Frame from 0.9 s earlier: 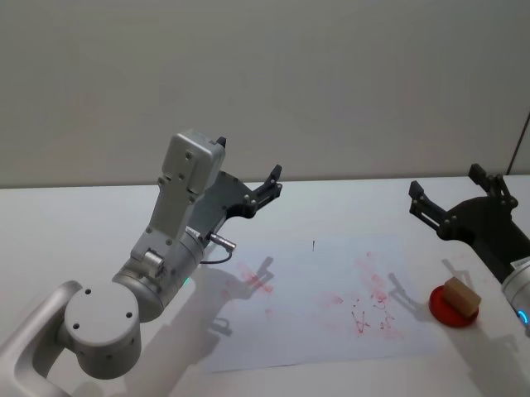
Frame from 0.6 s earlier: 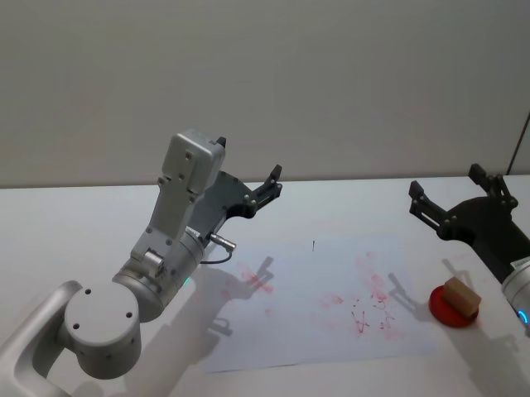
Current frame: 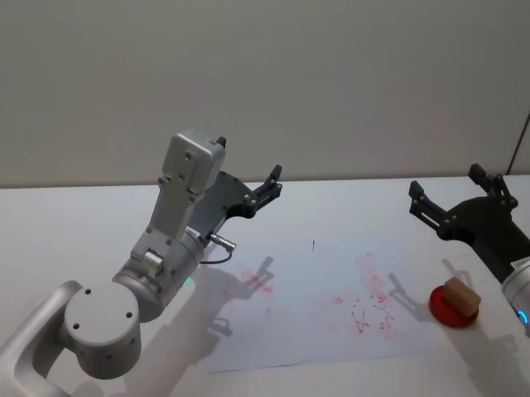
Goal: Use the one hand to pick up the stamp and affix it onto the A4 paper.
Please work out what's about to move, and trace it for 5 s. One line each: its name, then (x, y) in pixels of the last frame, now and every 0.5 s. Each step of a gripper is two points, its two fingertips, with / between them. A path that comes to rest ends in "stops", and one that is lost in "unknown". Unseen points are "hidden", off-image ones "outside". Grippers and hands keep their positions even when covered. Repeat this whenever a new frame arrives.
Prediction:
wooden block stamp: (461, 297) (461, 297) (461, 297) (461, 297) (461, 297) (461, 297) (462, 297) (457, 291) (449, 280) (417, 267) (399, 292)
robot's right gripper: (413, 190)/(469, 172) (413, 190)/(469, 172) (431, 213)/(488, 196) (452, 261)/(507, 241) (445, 302)/(494, 278) (448, 315)/(491, 293) (459, 314)/(480, 303) (465, 313)/(476, 307) (458, 301)/(469, 295) (421, 279)/(432, 272) (405, 308)/(415, 300)

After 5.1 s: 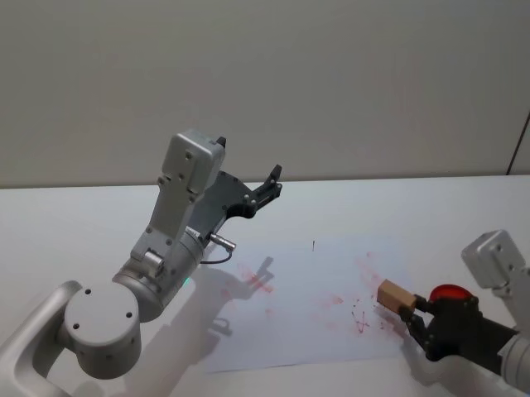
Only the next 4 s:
wooden block stamp: (397, 299) (385, 310) (378, 298) (387, 251) (430, 250) (456, 266) (459, 272) (458, 281) (458, 290)
white A4 paper with red marks: (312, 301) (306, 300) (301, 296) stops
robot's right gripper: (405, 314)/(414, 305) (393, 331)/(401, 323) (383, 318)/(392, 310) (389, 261)/(399, 254) (439, 270)/(450, 264) (464, 285)/(474, 278) (464, 293)/(475, 286) (463, 302)/(475, 294) (452, 310)/(484, 289)

